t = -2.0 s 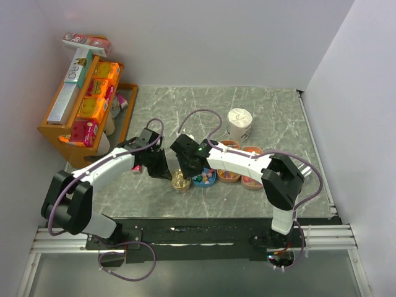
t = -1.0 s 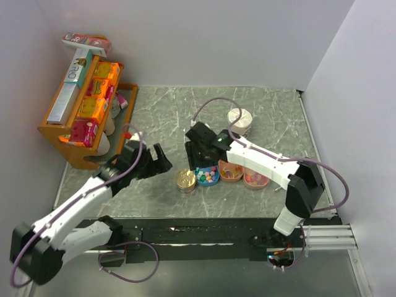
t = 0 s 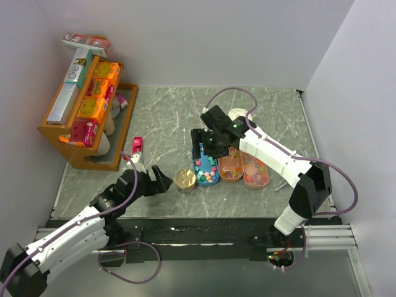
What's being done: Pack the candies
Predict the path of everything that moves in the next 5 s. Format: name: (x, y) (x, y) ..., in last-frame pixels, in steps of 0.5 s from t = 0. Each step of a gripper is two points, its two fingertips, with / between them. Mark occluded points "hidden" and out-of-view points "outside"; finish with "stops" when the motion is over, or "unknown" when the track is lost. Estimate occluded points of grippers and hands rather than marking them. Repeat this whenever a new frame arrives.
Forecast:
robot's left gripper: (155, 182)/(172, 180) (165, 189)/(183, 193) (171, 186)/(189, 193) (177, 183)/(195, 190) (178, 181)/(193, 187) (175, 182)/(191, 187) (175, 183)/(190, 188) (175, 183)/(190, 187) (177, 184)/(193, 188) stops
robot's right gripper: (194, 159)/(212, 157) (195, 161)/(212, 160) (196, 167)/(209, 166) (194, 172)/(204, 170) (194, 176)/(202, 174) (189, 172)/(196, 170) (188, 171)/(189, 171) (192, 177)/(192, 177) (195, 172)/(200, 171) (186, 169)/(191, 167) (188, 171)/(188, 171)

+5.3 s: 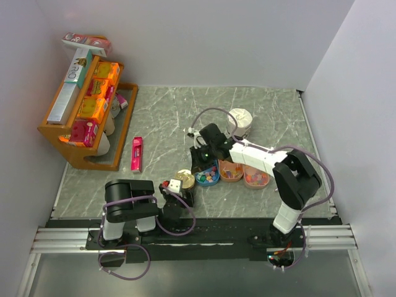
robot's right gripper: (192, 174)/(192, 174) (201, 183)/(202, 182) (186, 170)/(189, 169) (187, 170)/(188, 170) (191, 171)/(191, 171) (203, 185)/(203, 185) (186, 167)/(190, 165) (185, 171)/(188, 170) (185, 169)/(190, 167) (189, 169)/(189, 169) (191, 172)/(191, 172)

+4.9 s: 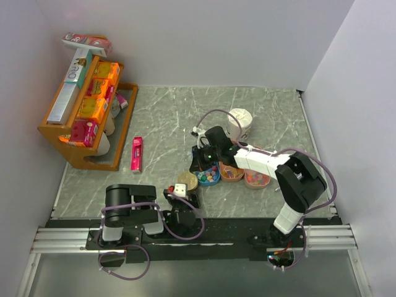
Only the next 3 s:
robot's left gripper: (178, 189)/(195, 190) (178, 189)/(195, 190) (178, 190)/(198, 193) (178, 200)/(198, 205) (173, 200)/(194, 205) (162, 179)/(185, 184) unknown
robot's right gripper: (190, 172)/(190, 172) (196, 177)/(196, 177) (201, 180)/(202, 180) (199, 168)/(204, 167) (204, 160)/(211, 159) (211, 155)/(218, 156) unknown

